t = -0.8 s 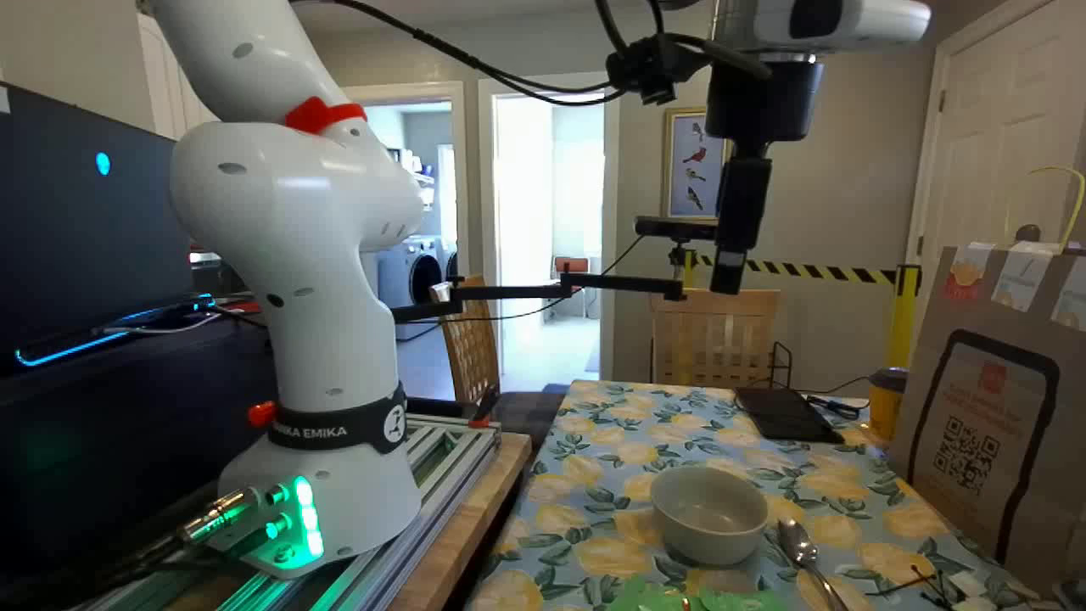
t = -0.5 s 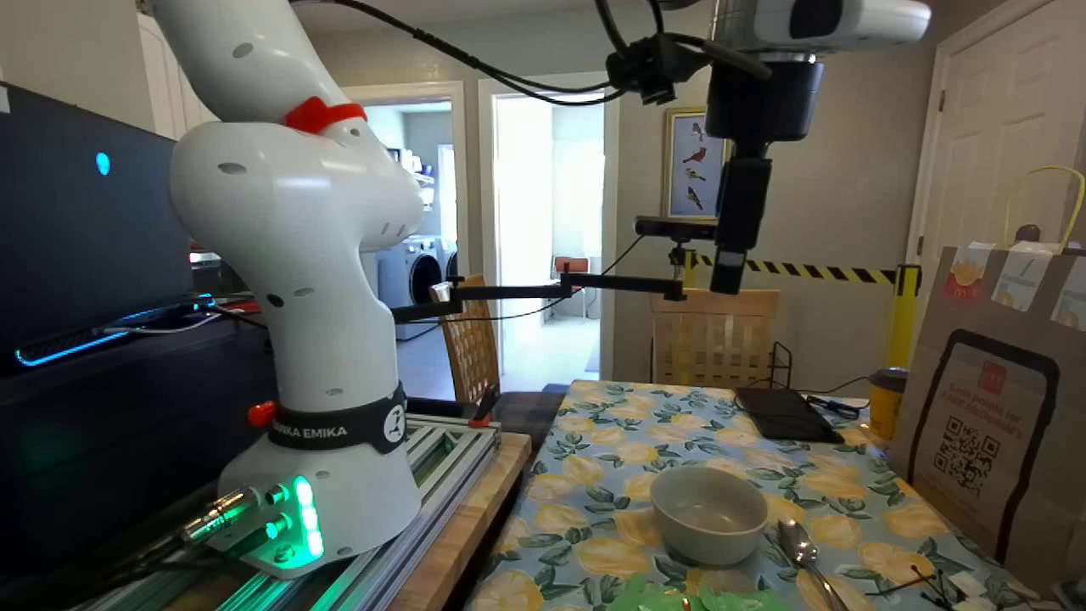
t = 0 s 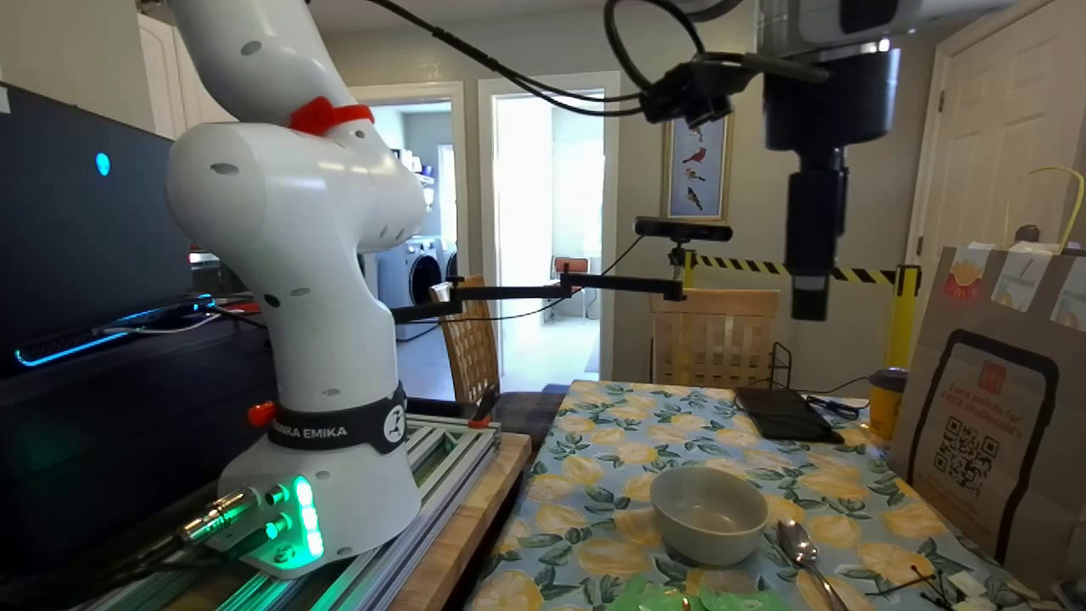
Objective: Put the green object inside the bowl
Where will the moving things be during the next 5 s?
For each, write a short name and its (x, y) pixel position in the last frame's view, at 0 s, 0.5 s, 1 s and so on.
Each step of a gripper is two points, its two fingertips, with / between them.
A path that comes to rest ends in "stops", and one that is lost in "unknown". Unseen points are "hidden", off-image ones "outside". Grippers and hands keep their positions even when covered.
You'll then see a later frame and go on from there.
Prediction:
gripper: (810, 318)/(817, 277) (880, 508)/(925, 440) (806, 535)/(869, 486) (790, 557)/(855, 515) (725, 577)/(781, 538) outside/(767, 581) outside/(783, 597) outside/(785, 597) outside/(789, 609) outside outside

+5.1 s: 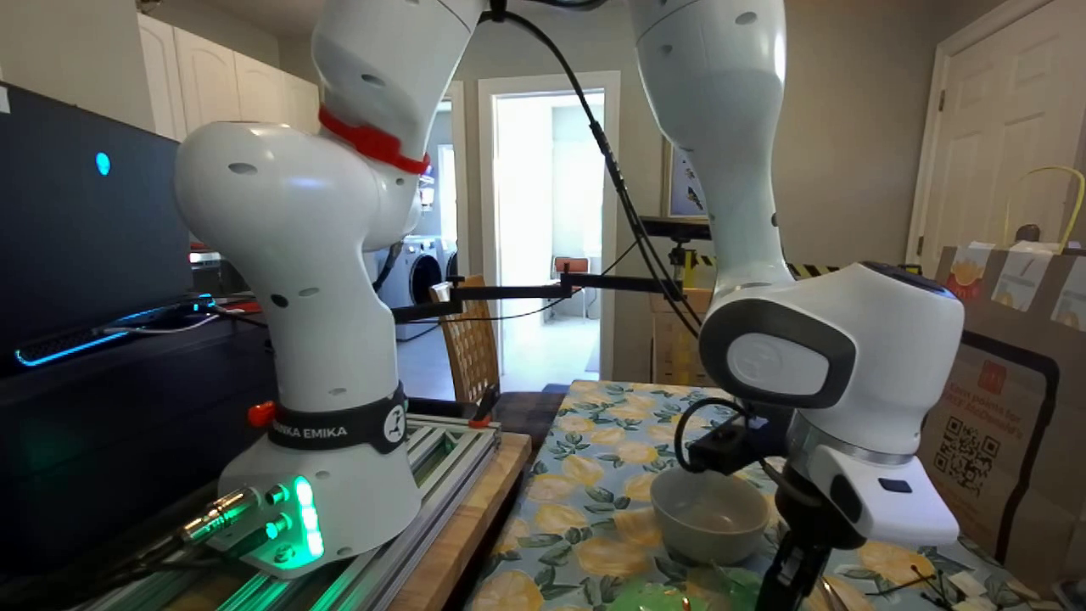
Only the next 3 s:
green plastic toy: (752, 592) (742, 535) (731, 479) (717, 469) (705, 500) (703, 524) (703, 524)
gripper: outside (750, 563)/(755, 550) (751, 498)/(753, 487) (726, 470)/(727, 461) (717, 487)/(718, 472) (710, 492)/(711, 456) (693, 451)/(689, 421)

